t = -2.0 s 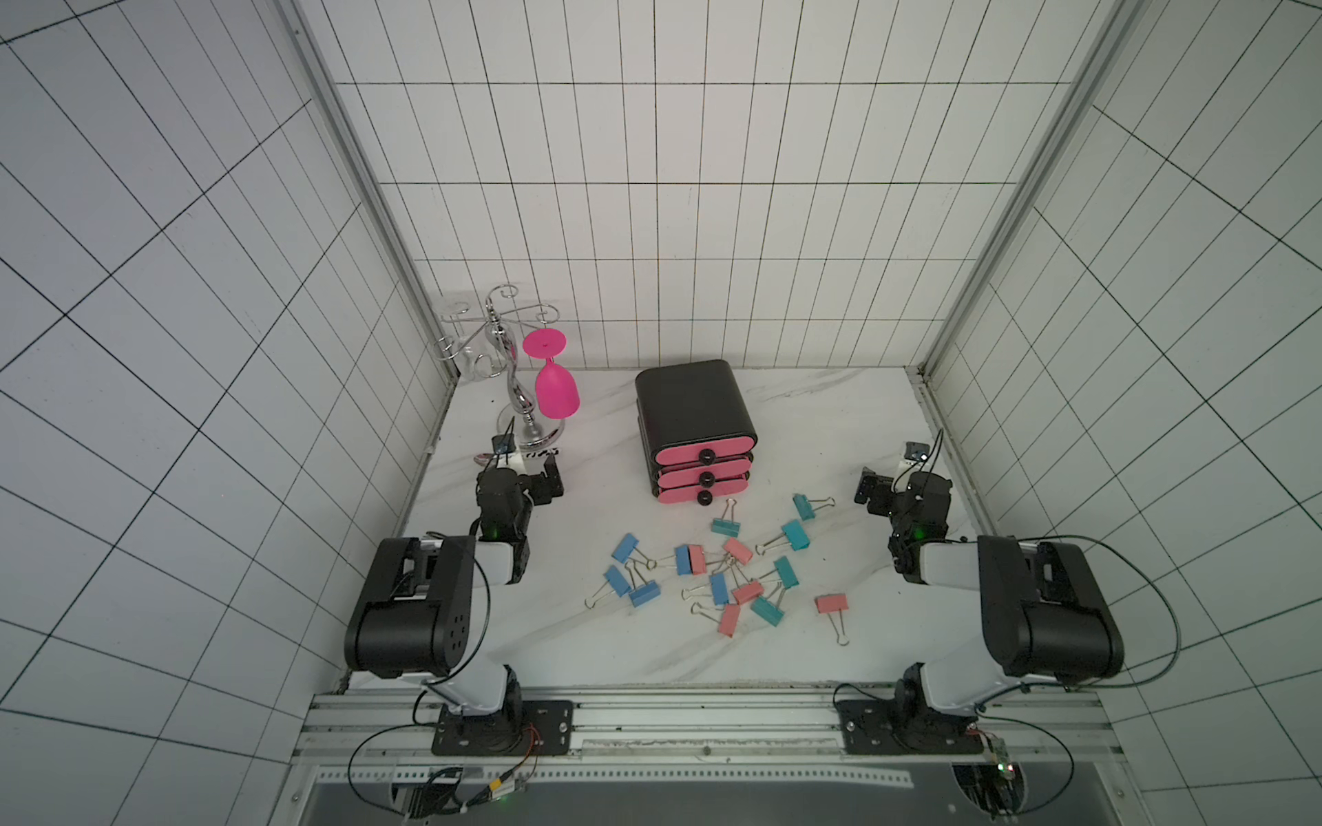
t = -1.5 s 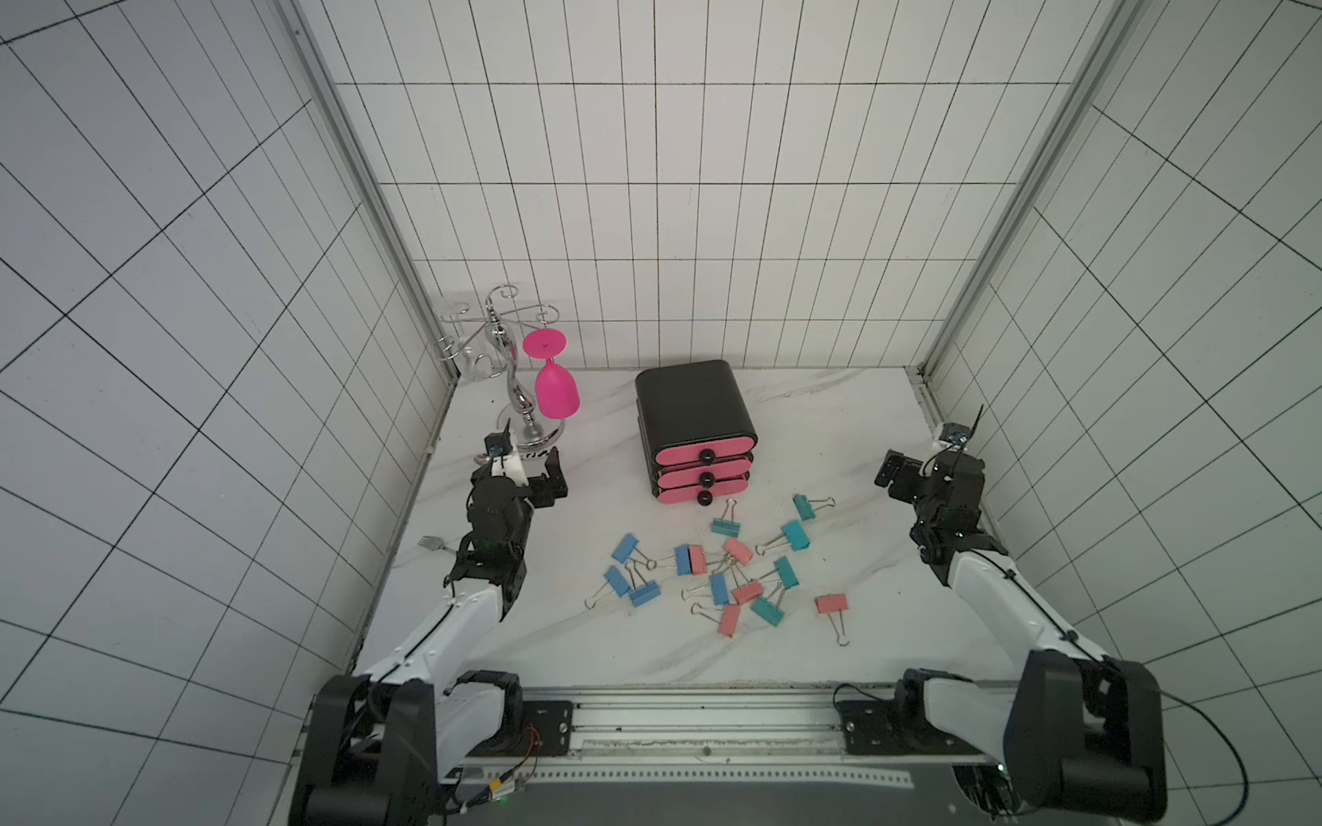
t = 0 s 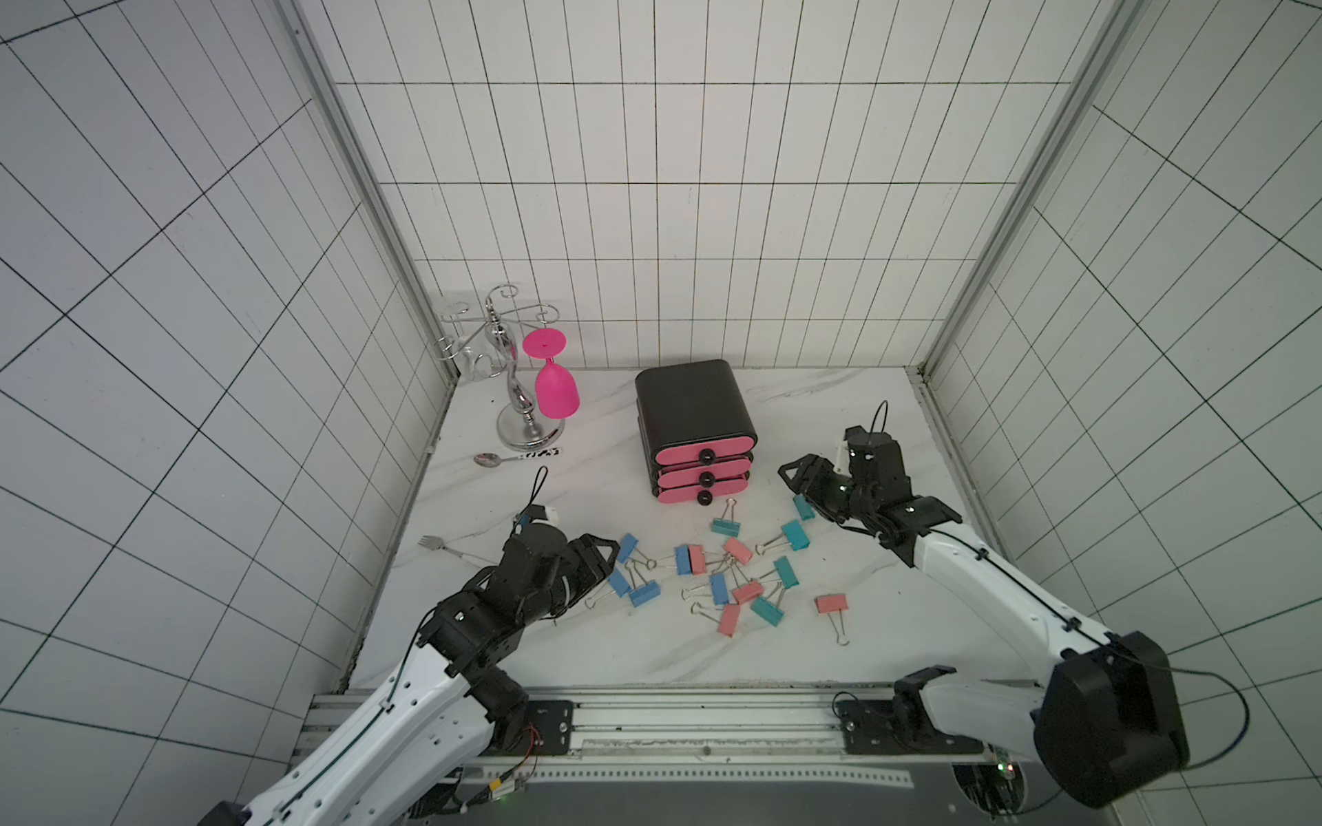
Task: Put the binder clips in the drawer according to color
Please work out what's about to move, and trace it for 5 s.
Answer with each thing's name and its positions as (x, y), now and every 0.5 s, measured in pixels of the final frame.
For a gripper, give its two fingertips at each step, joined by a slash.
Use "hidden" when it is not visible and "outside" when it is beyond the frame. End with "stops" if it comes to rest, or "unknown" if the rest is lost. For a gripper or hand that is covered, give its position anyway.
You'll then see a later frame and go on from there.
pink top drawer with black knob: (700, 430) (700, 430) (700, 430) (700, 430) (701, 441) (705, 455) stops
robot's left gripper: (595, 565)/(617, 545) (590, 546)/(609, 526) (585, 544)/(603, 523) (576, 543)/(593, 520) (578, 545)/(595, 521) (583, 543)/(600, 520) (583, 544)/(600, 521) (585, 545)/(602, 521) (585, 545)/(602, 521) (582, 554)/(604, 530) (586, 563)/(609, 540)
robot's right gripper: (779, 470)/(798, 487) (717, 447)/(736, 460) (700, 450)/(719, 461) (695, 453)/(707, 460) (698, 467)/(710, 474) (707, 487)/(718, 494) (707, 493)/(723, 502) (710, 495)/(734, 508) (717, 496)/(742, 508) (767, 503)/(798, 515) (827, 513)/(860, 531)

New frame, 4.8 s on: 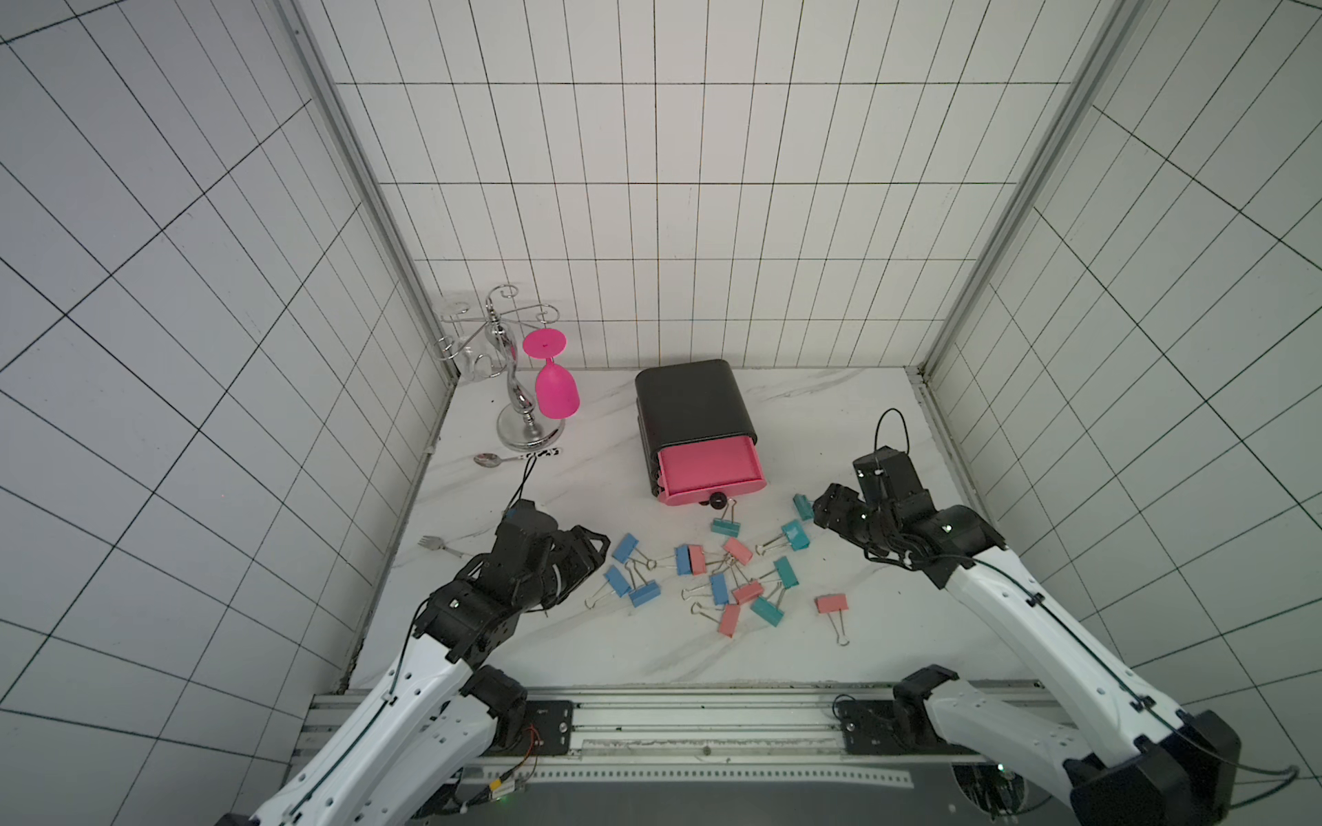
teal binder clip: (810, 506) (810, 506) (810, 506) (810, 506) (810, 506) (810, 506) (809, 505) (808, 496) (809, 475) (810, 454) (771, 454)
robot's left gripper: (583, 563)/(608, 540) (586, 564)/(609, 541) (581, 567)/(603, 542) (575, 567)/(596, 541) (575, 564)/(595, 537) (574, 564)/(594, 537) (573, 564)/(593, 537) (573, 565)/(593, 538) (574, 561)/(593, 534) (582, 530)/(601, 504) (589, 527)/(608, 502)
robot's right gripper: (816, 505)/(849, 522) (819, 504)/(855, 526) (815, 486)/(843, 518) (805, 482)/(829, 517) (801, 483)/(820, 517) (800, 485)/(815, 518) (798, 489)/(812, 519) (798, 493)/(808, 516) (806, 478)/(818, 500) (807, 447)/(826, 467) (749, 442)/(773, 453)

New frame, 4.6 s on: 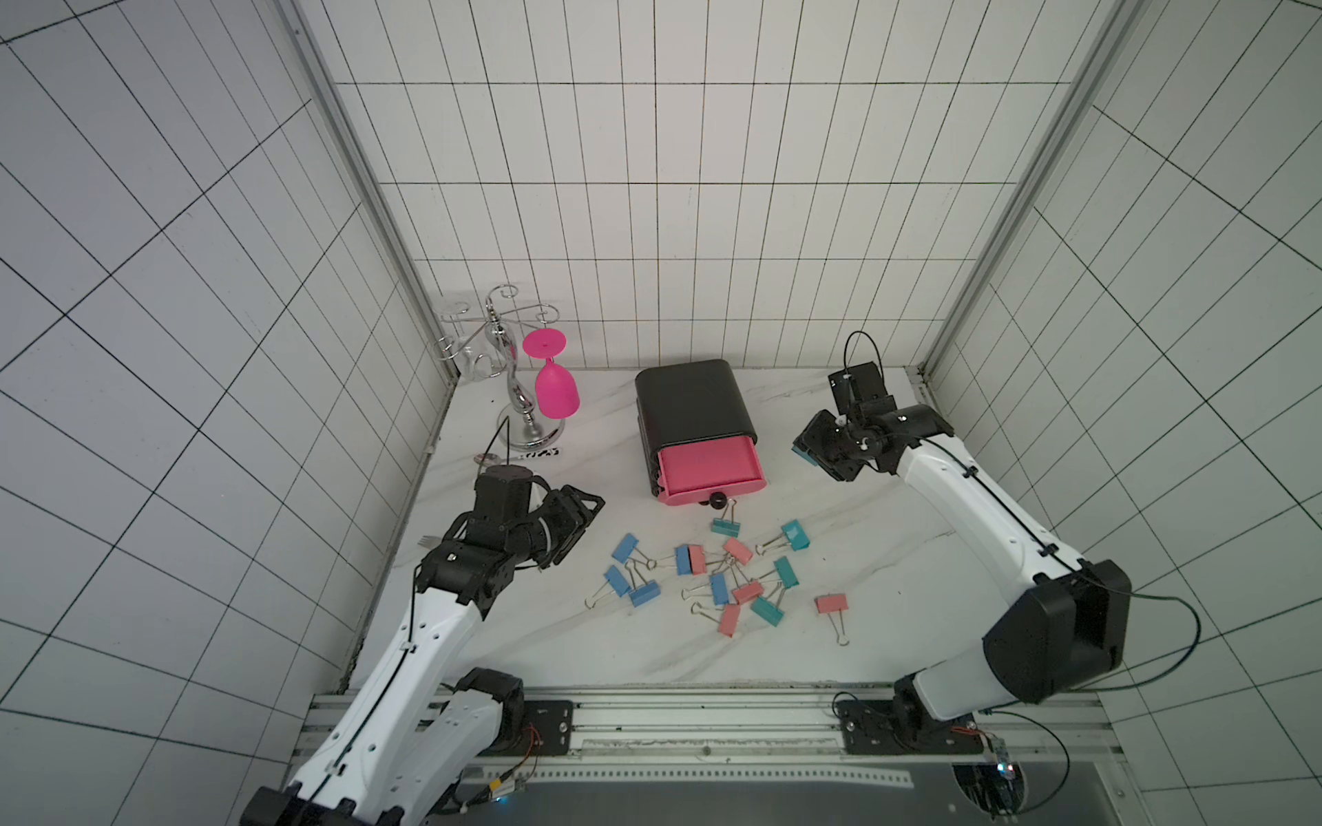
teal binder clip: (810, 450) (762, 454) (736, 463) (731, 473) stops
robot's left gripper: (583, 527)/(603, 501) (588, 527)/(607, 502) (584, 535)/(603, 510) (583, 536)/(602, 511) (581, 539)/(601, 514) (580, 567)/(599, 541) (582, 585)/(600, 558) stops
robot's right gripper: (796, 442)/(817, 460) (741, 449)/(765, 458) (725, 459)/(751, 466) (723, 448)/(757, 455) (780, 460)/(814, 469) (813, 517)/(850, 531) (807, 533)/(842, 542) (800, 535)/(831, 541) (788, 533)/(816, 538) stops

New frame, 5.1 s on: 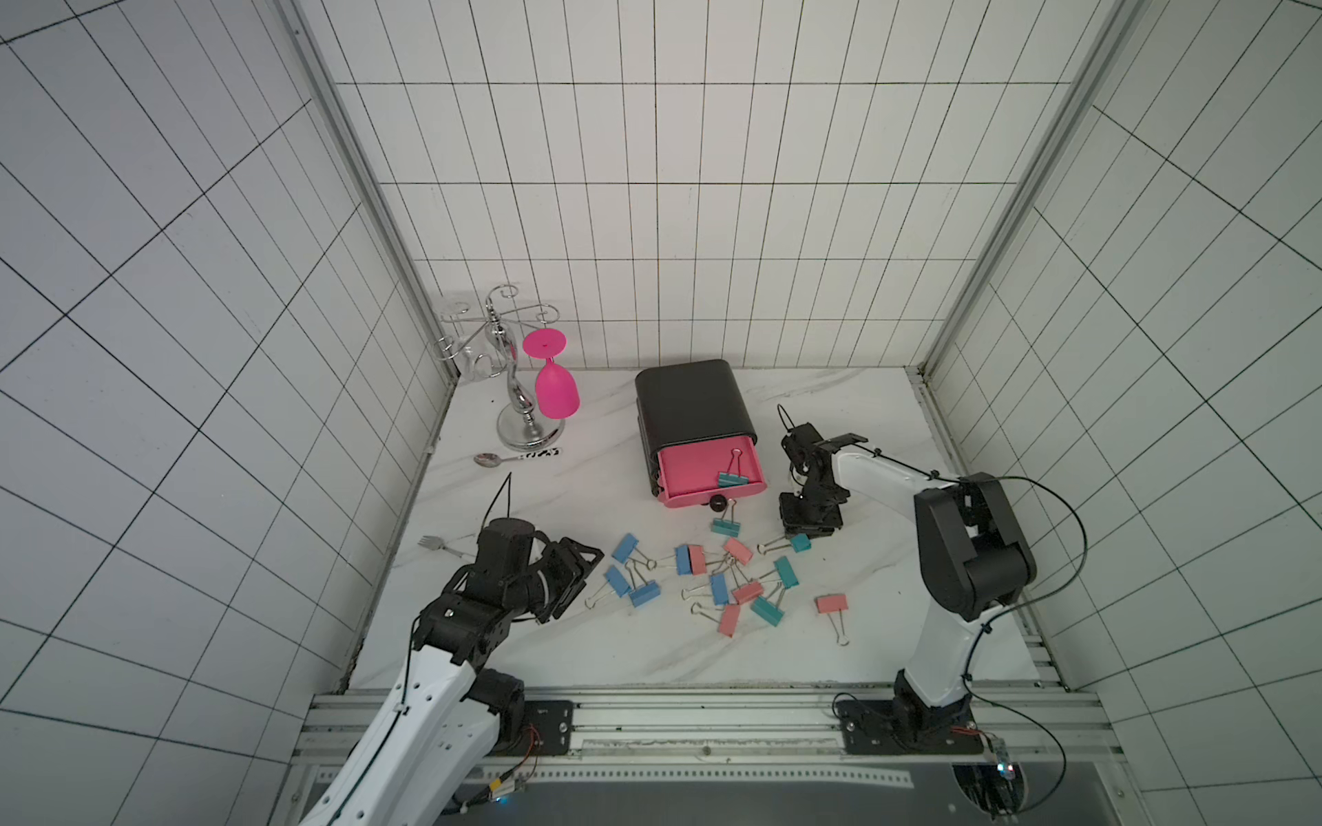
robot's right gripper: (788, 536)/(807, 537) (801, 539)/(812, 540) (814, 546)/(822, 551) (807, 524)/(830, 544) (812, 537)/(845, 553) (800, 531)/(835, 540) (788, 526)/(820, 534) (790, 544)/(823, 550) (804, 563)/(843, 562) (806, 574)/(844, 570) (801, 565)/(838, 560)

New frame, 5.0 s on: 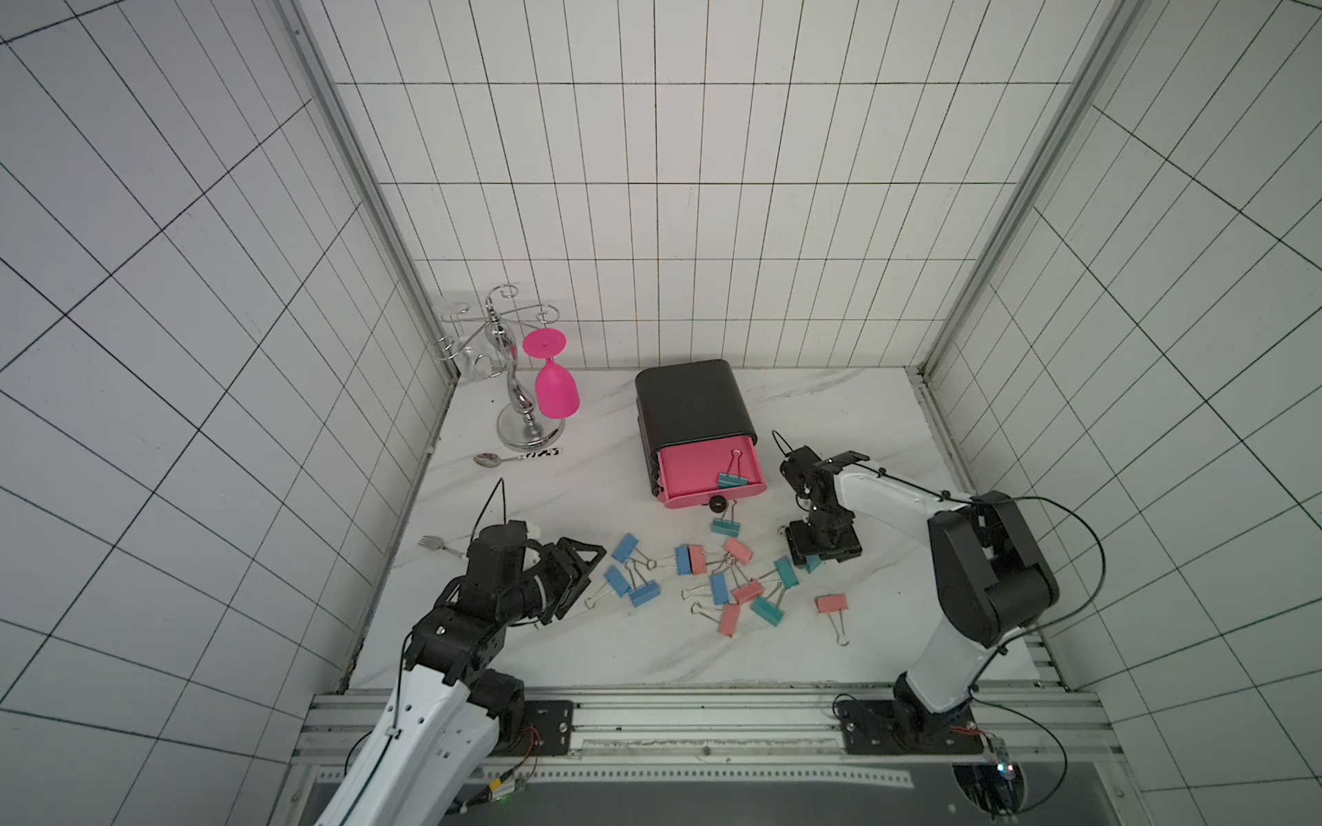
teal binder clip: (806, 555) (809, 544) (812, 533) (809, 506) (778, 467) (738, 458) (723, 468) (708, 477) (699, 481) stops
robot's left gripper: (589, 577)/(604, 551) (589, 581)/(604, 553) (589, 581)/(604, 554) (591, 554)/(608, 526) (610, 509)/(627, 483) (617, 501)/(634, 475) (607, 503)/(623, 477) (604, 506)/(619, 479) (603, 507)/(619, 480) (602, 546)/(622, 522) (620, 594)/(646, 574)
robot's right gripper: (801, 565)/(838, 560) (802, 554)/(837, 550) (803, 551)/(830, 549) (812, 521)/(840, 521) (769, 476)/(796, 474) (727, 467)/(754, 462) (710, 469)/(735, 462) (696, 478)/(725, 465) (716, 470)/(750, 456) (785, 539)/(821, 538) (780, 568)/(815, 576)

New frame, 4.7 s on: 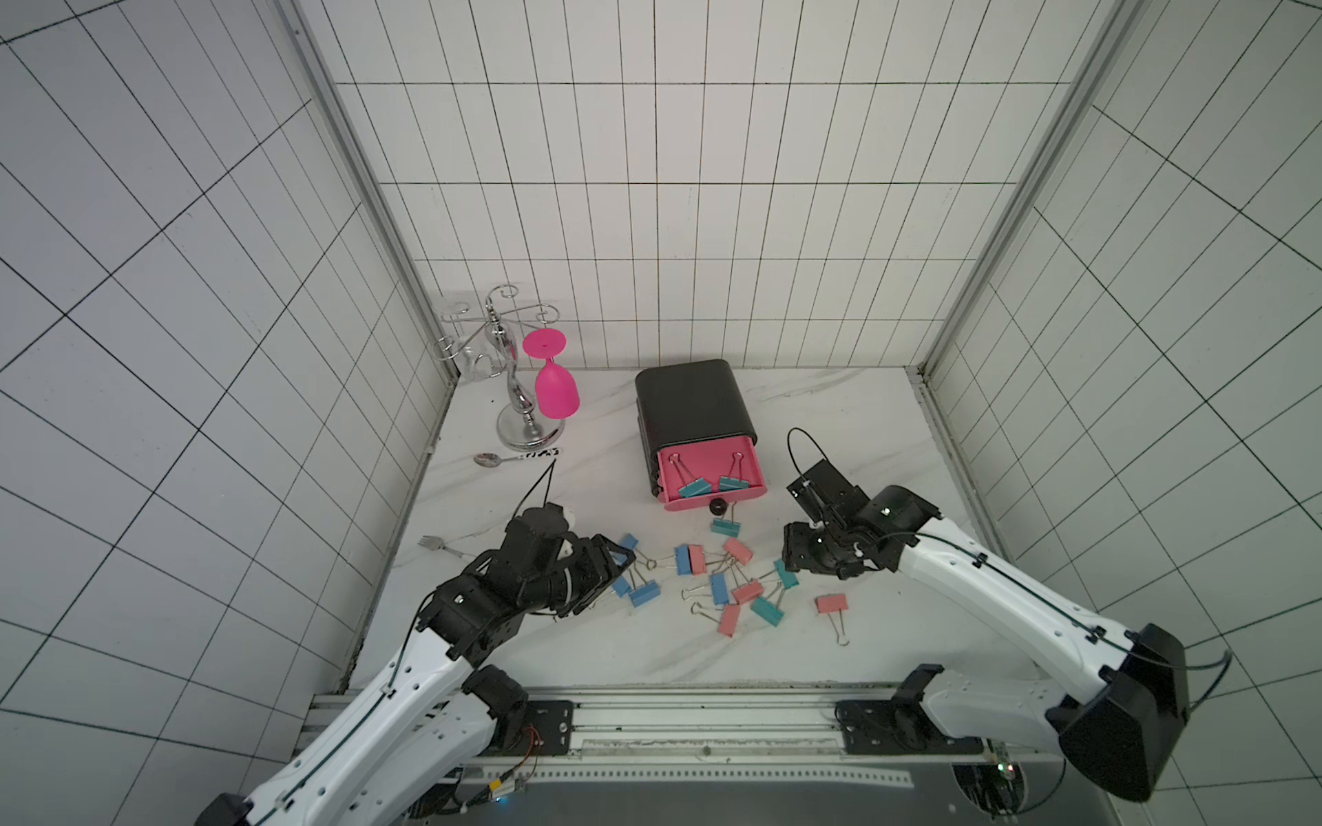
robot's left gripper: (610, 577)/(633, 555) (621, 596)/(648, 576) (616, 590)/(642, 570) (607, 588)/(632, 566) (605, 588)/(630, 566) (602, 587)/(627, 564) (600, 587)/(624, 563) (603, 585)/(626, 561) (606, 582)/(629, 559) (611, 546)/(633, 522) (610, 514)/(631, 489)
robot's right gripper: (784, 556)/(820, 560) (776, 577)/(811, 586) (773, 577)/(809, 593) (753, 593)/(788, 610) (750, 599)/(781, 616) (752, 609)/(785, 627) (748, 608)/(782, 626) (754, 610)/(783, 627) (766, 607)/(793, 622) (790, 549)/(818, 563) (736, 477)/(764, 487)

